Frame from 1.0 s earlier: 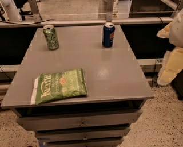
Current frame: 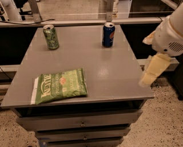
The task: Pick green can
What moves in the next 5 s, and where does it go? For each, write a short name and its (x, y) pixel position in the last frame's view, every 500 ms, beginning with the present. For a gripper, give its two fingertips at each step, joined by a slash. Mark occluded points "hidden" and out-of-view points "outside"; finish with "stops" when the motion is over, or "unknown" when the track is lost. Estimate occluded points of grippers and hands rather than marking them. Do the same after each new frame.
robot gripper: (142, 85)/(144, 41) (112, 84)/(120, 48) (90, 79)/(104, 47) (88, 78)/(101, 46) (81, 75)/(94, 42) (70, 67)/(84, 36) (63, 62)/(77, 33) (56, 57)/(71, 30) (47, 51)/(64, 26) (42, 47)/(60, 25) (41, 45)/(59, 26)

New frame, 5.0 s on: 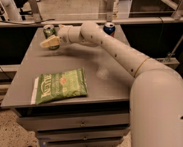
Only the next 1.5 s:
robot gripper: (41, 45)/(59, 26) (42, 45)/(58, 29) (44, 46)/(56, 34) (45, 45)/(53, 37)

